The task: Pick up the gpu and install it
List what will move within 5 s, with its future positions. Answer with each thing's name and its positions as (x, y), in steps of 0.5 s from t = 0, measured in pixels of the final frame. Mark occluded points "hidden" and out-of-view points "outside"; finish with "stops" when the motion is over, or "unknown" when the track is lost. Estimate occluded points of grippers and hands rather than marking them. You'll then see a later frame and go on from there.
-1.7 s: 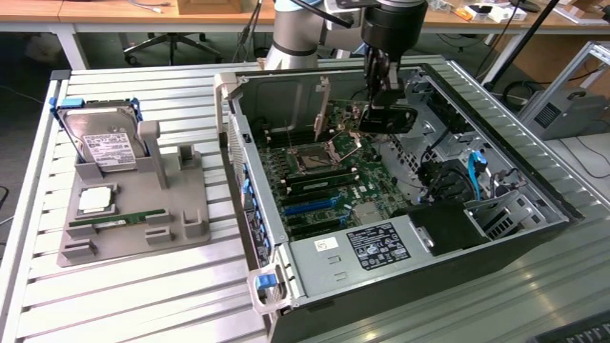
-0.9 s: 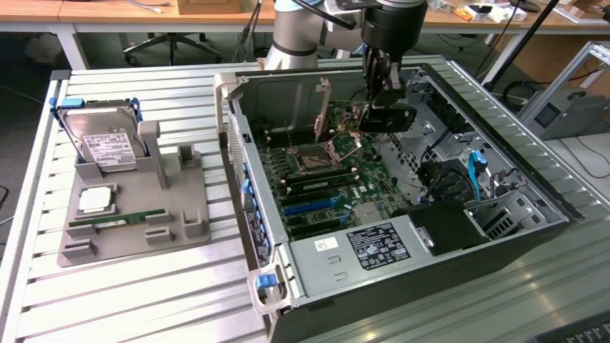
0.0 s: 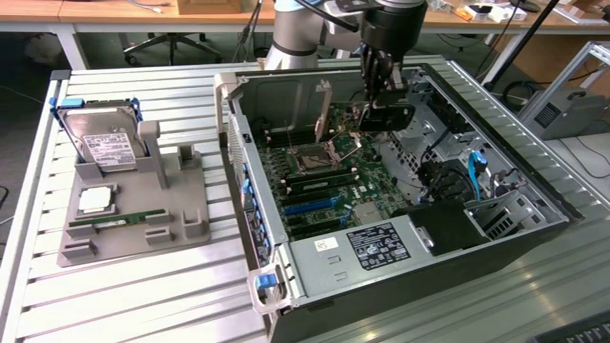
graphics card with black cooler: (367, 117) (366, 117) (366, 117) (366, 117) (366, 119) (366, 121) (365, 123) (365, 124) (364, 126) stops

